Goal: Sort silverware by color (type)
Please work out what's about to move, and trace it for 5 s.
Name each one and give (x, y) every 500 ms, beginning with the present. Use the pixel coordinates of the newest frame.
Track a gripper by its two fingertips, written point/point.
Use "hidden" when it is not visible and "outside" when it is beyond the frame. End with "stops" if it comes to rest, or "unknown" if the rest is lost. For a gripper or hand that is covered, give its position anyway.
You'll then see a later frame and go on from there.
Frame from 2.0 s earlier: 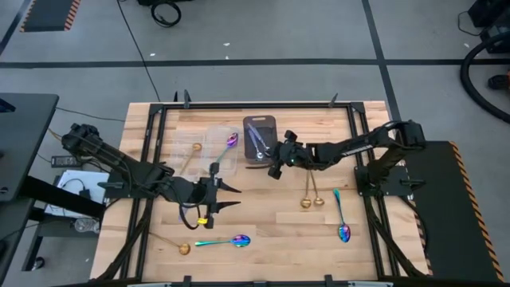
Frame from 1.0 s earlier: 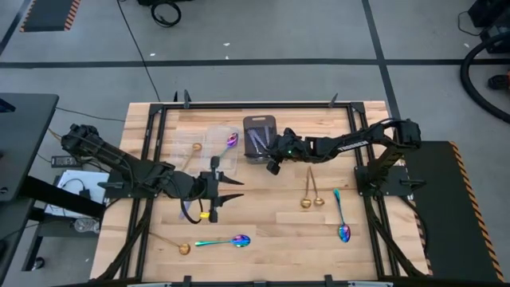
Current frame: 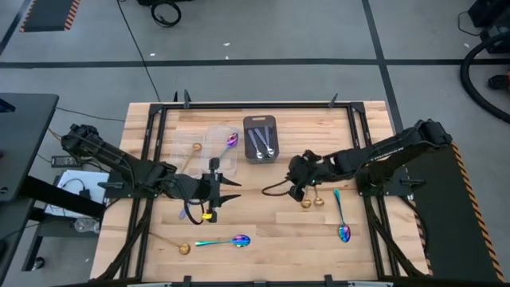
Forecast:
gold spoon: (316, 189) (316, 189) (316, 189) (316, 188) (316, 185) (316, 181) (292, 182) (268, 185) stops
gold spoon: (307, 190) (307, 190) (306, 190) (304, 190) (299, 190) stops
robot's left gripper: (241, 185)/(241, 194) (241, 184)/(241, 194) (241, 184)/(241, 194) (241, 184)/(241, 194) (241, 184)/(241, 194) (241, 183)/(241, 193) (243, 194)/(242, 202) (253, 183)/(255, 191) (254, 185)/(254, 196) (255, 185)/(252, 191) (265, 184)/(260, 188)
robot's right gripper: (286, 178)/(287, 174) (310, 185)/(315, 180) (315, 192)/(319, 187) (315, 194)/(318, 191) (316, 192)/(316, 192) (315, 185)/(316, 184) (286, 182)/(287, 181) (267, 187)/(267, 186) stops

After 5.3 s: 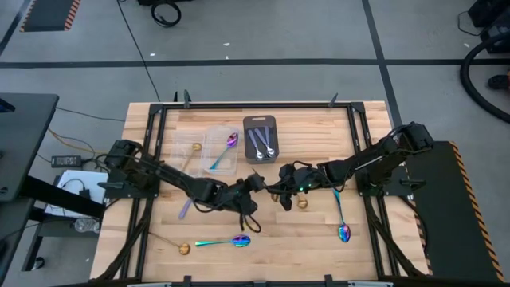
gold spoon: (266, 187) (265, 187) (265, 187) (257, 194) (232, 177) (212, 163) (198, 155) (194, 153) (192, 154) stops
robot's left gripper: (264, 177)/(258, 180) (262, 175)/(260, 176) (261, 177)/(260, 177) (247, 186)/(247, 187) (219, 175)/(219, 176) (199, 166)/(200, 168) (189, 162)/(189, 163) (182, 159)/(183, 160) (182, 157)/(183, 158) (182, 160)/(183, 161) (180, 159)/(186, 163)
robot's right gripper: (268, 190)/(268, 190) (268, 190)/(268, 190) (267, 191)/(268, 188) (273, 188)/(274, 181) (273, 183)/(275, 175) (271, 181)/(273, 173) stops

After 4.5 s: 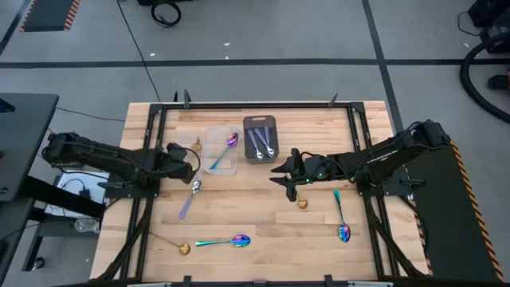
silver spoon with lavender handle: (190, 200) (190, 200) (190, 200) hidden hidden hidden hidden hidden hidden (226, 195) (233, 191)
robot's left gripper: (182, 160)/(183, 161) (180, 159)/(186, 163) (199, 165)/(203, 173) (199, 189)/(202, 197) (189, 194)/(193, 201) (188, 192)/(193, 197) (189, 190)/(195, 195) (196, 194)/(196, 194) (205, 196)/(205, 196) (219, 195)/(219, 195) (237, 190)/(237, 190)
robot's right gripper: (270, 179)/(271, 171) (270, 179)/(271, 171) (270, 180)/(271, 172) (270, 180)/(271, 173) (268, 181)/(269, 174) (267, 181)/(268, 174) (266, 181)/(268, 173) (266, 181)/(268, 174) (266, 181)/(268, 174) (266, 185)/(266, 177) (266, 191)/(266, 180)

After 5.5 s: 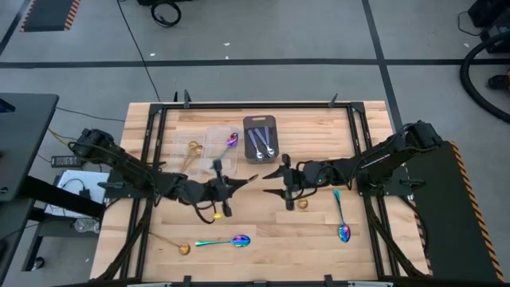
silver spoon with lavender handle: (245, 183) (249, 175) (253, 167) (257, 164) (258, 163) (258, 162) (262, 153) (261, 149) stops
robot's left gripper: (248, 181)/(248, 181) (254, 175)/(254, 175) (261, 167)/(261, 167) (267, 164)/(267, 164) (268, 162)/(268, 164) (259, 155)/(262, 164) (249, 157)/(253, 166) (244, 169)/(248, 177) (234, 191)/(237, 198) (222, 208)/(223, 215) (222, 206)/(224, 213)
robot's right gripper: (263, 191)/(263, 179) (260, 184)/(260, 171) (259, 178)/(259, 165) (258, 172)/(258, 164) (258, 169)/(258, 166) (258, 165)/(258, 163) (262, 153)/(262, 151) (266, 140)/(267, 138) (263, 145)/(264, 144) (264, 149)/(266, 147) (261, 150)/(264, 146)

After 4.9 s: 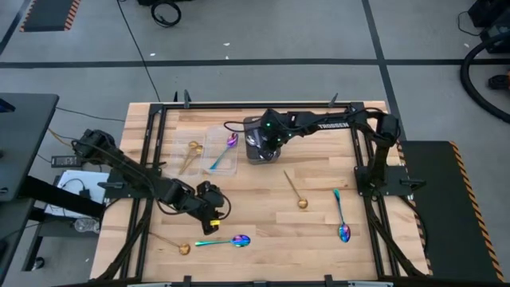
iridescent rainbow spoon: (342, 218) (342, 218) (342, 218) (342, 218) (342, 218) (341, 216) (338, 214) (333, 206) (312, 199) (290, 187) (279, 187)
robot's left gripper: (222, 206)/(224, 214) (225, 198)/(226, 206) (233, 187)/(235, 195) (235, 181)/(237, 189) (238, 177)/(240, 185) (238, 177)/(240, 185) (239, 177)/(241, 185) (245, 182)/(245, 190) (241, 208)/(238, 216) (239, 204)/(237, 212) (239, 193)/(238, 202)
robot's right gripper: (262, 150)/(265, 146) (269, 150)/(272, 145) (288, 180)/(290, 174) (318, 202)/(322, 197) (331, 211)/(336, 207) (341, 224)/(346, 220) (341, 221)/(343, 220) (335, 212)/(336, 212) (314, 205)/(314, 204) (293, 194)/(293, 193) (277, 186)/(277, 185)

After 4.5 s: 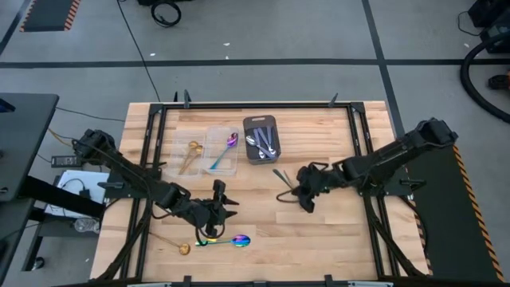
iridescent rainbow spoon: (290, 187) (279, 187) (268, 188) (257, 189) (257, 192) (257, 194) (257, 193) (255, 196) (245, 187) (232, 170) (222, 153)
robot's left gripper: (239, 204)/(237, 212) (239, 193)/(238, 202) (241, 189)/(239, 199) (245, 182)/(241, 188) (250, 180)/(246, 183) (254, 178)/(250, 180) (253, 179)/(253, 179) (252, 185)/(252, 186) (241, 175)/(241, 175) (236, 154)/(237, 155) (232, 149)/(232, 150)
robot's right gripper: (293, 194)/(293, 193) (277, 186)/(277, 185) (261, 188)/(261, 188) (255, 192)/(255, 192) (255, 195)/(255, 195) (255, 199)/(254, 198) (254, 198)/(254, 197) (254, 193)/(252, 189) (265, 178)/(263, 173) (266, 181)/(265, 174) (265, 176)/(266, 168)

